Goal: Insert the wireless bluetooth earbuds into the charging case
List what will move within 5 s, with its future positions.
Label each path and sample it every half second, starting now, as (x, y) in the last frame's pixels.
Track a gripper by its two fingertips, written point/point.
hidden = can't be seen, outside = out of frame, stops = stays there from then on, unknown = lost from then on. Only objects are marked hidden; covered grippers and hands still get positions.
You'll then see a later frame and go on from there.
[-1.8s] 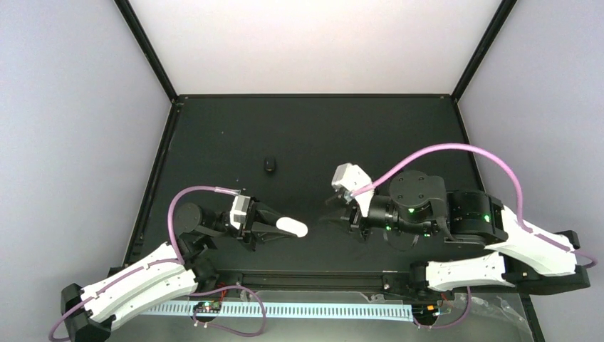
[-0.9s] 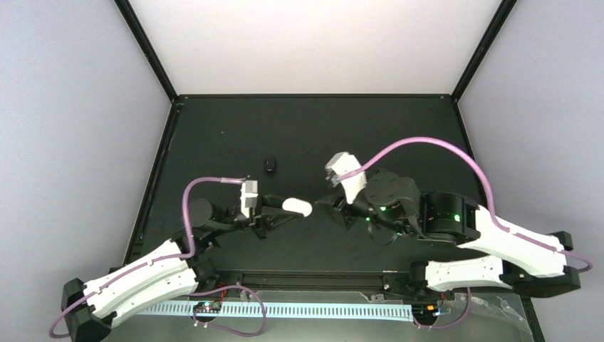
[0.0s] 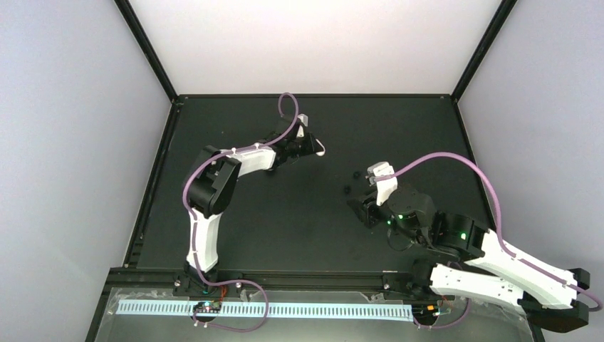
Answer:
black charging case: (270, 165) (270, 165) (270, 165) (270, 165) (270, 165) (268, 165) (270, 189) (279, 209) (291, 225) (295, 228) (299, 226)
left gripper: (316, 142)/(316, 153) (316, 146)/(315, 158) (312, 148)/(309, 159) (283, 156)/(280, 165) (277, 161)/(265, 163) (276, 162)/(262, 163) (278, 187)/(264, 187) (287, 206)/(272, 206) (298, 221)/(283, 222) (293, 227)/(285, 236) (301, 226)/(293, 239)
right gripper: (348, 200)/(346, 204) (354, 198)/(352, 202) (355, 197)/(353, 200) (353, 197)/(351, 200) (351, 197)/(349, 201) (351, 197)/(349, 201) (351, 198)/(349, 202) (346, 204)/(344, 208) (340, 212)/(338, 215) stops

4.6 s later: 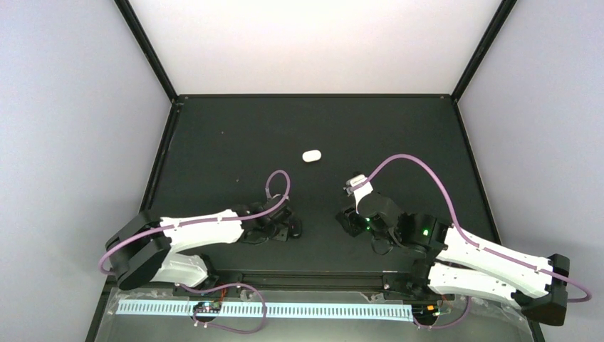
black charging case: (295, 228) (300, 226) (301, 226) (302, 224) (303, 222) (303, 221) (303, 221) (303, 220) (298, 222) (285, 204) (291, 202)
left gripper: (291, 228)/(284, 240) (305, 225)/(296, 238) (305, 224)/(296, 237) (309, 223)/(300, 236) (312, 221)/(304, 233) (313, 219)/(306, 231) (314, 219)/(307, 231) (313, 217)/(308, 231) (307, 220)/(301, 233) (291, 199)/(288, 214) (290, 191)/(298, 213)
right gripper: (337, 214)/(335, 218) (338, 214)/(336, 218) (340, 212)/(338, 216) (343, 209)/(341, 213) (345, 207)/(343, 211) (345, 207)/(343, 211) (346, 207)/(344, 211) (346, 207)/(344, 211) (346, 207)/(344, 211) (324, 189)/(324, 193) (306, 190)/(307, 195)

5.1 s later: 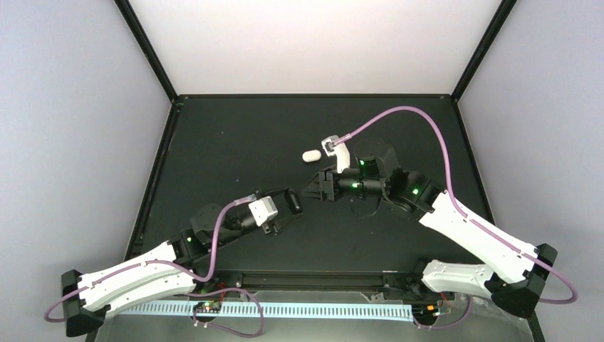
black charging case: (293, 201) (294, 198) (294, 197) (305, 197) (324, 203) (339, 224) (335, 225) (336, 225) (335, 224) (332, 220) (330, 217)
left gripper: (291, 189)/(301, 214) (292, 186)/(302, 212) (292, 184)/(302, 209) (291, 185)/(302, 217) (298, 194)/(304, 234) (328, 223)/(320, 254) (332, 221)/(330, 242) (337, 221)/(333, 233) (336, 220)/(332, 232) (333, 217)/(331, 230) (331, 215)/(329, 227)
right gripper: (301, 191)/(302, 196) (295, 189)/(297, 197) (292, 188)/(295, 200) (303, 192)/(306, 202) (323, 199)/(326, 209) (339, 220)/(343, 231) (335, 222)/(340, 232) (335, 221)/(340, 231) (337, 215)/(341, 229) (339, 202)/(343, 224) (338, 198)/(340, 223)

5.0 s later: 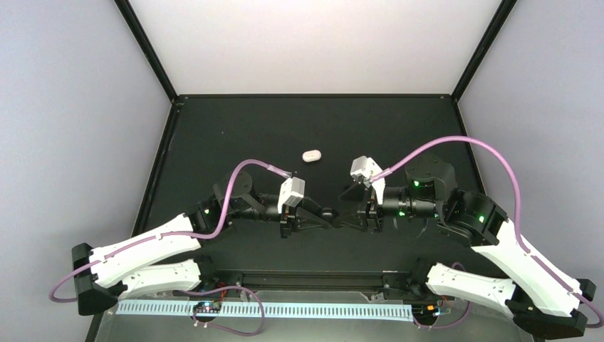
black charging case: (330, 217) (327, 216) (320, 215) (301, 213) (285, 211) (292, 214) (295, 216) (296, 216) (296, 217) (295, 217) (303, 228)
black earbud: (347, 190) (347, 190) (347, 190) (347, 190) (347, 190) (347, 190) (347, 190) (347, 190) (344, 190) (348, 184) (368, 177)
left gripper: (331, 214)/(329, 227) (325, 216)/(324, 228) (317, 215)/(317, 227) (300, 213)/(301, 225) (285, 213)/(288, 224) (291, 215)/(294, 226) (294, 216)/(297, 228) (295, 217)/(298, 229) (295, 217)/(298, 230) (295, 218)/(297, 230) (302, 227)/(301, 239)
right gripper: (338, 197)/(340, 223) (343, 192)/(338, 215) (343, 192)/(338, 212) (344, 193)/(345, 198) (346, 186)/(348, 194) (346, 186)/(349, 194) (348, 186)/(350, 193) (346, 186)/(348, 193) (341, 187)/(345, 192) (346, 181)/(349, 186) (368, 175)/(368, 179)

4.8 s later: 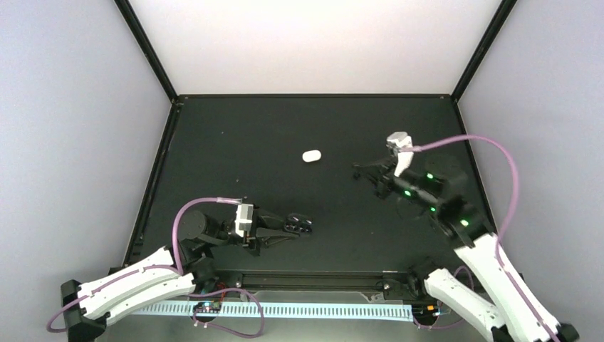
black charging case: (298, 224) (308, 213) (314, 186) (299, 198) (297, 204) (294, 207) (293, 208) (291, 209) (290, 208) (290, 206) (289, 203)
black earbud: (354, 166) (371, 182) (371, 186) (340, 209) (315, 221) (303, 218) (296, 215) (295, 215) (294, 214) stops
left gripper: (297, 224)/(298, 236) (307, 212)/(306, 225) (314, 186)/(313, 200) (299, 198)/(298, 210) (296, 204)/(295, 216) (294, 207)/(293, 219) (293, 207)/(292, 220) (291, 208)/(290, 221) (290, 207)/(290, 220) (290, 205)/(290, 219) (289, 203)/(290, 215)
right gripper: (354, 164)/(354, 168) (371, 180)/(371, 184) (371, 184)/(371, 188) (340, 207)/(341, 211) (315, 219)/(316, 223) (303, 216)/(304, 220) (296, 213)/(297, 217) (295, 213)/(296, 216) (294, 212)/(295, 216) stops

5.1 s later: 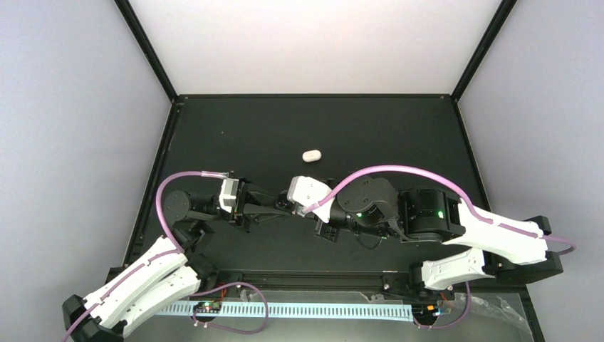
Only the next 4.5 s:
black charging case: (289, 202) (288, 202) (287, 202) (288, 201) (281, 211) (280, 216) stops
black earbud: (293, 209) (293, 209) (293, 208) (293, 207) (287, 217) (287, 222) stops
left gripper: (289, 202)/(290, 214) (288, 202)/(289, 214) (287, 202)/(288, 214) (287, 201)/(288, 214) (280, 211)/(281, 224) (280, 215)/(280, 228) stops
right gripper: (293, 207)/(294, 211) (293, 207)/(294, 211) (306, 196)/(304, 208) (335, 173)/(326, 200) (355, 162)/(358, 170) (350, 160)/(352, 168) (346, 159)/(347, 166) (349, 161)/(350, 168) (351, 163)/(353, 171) (353, 166)/(355, 173)

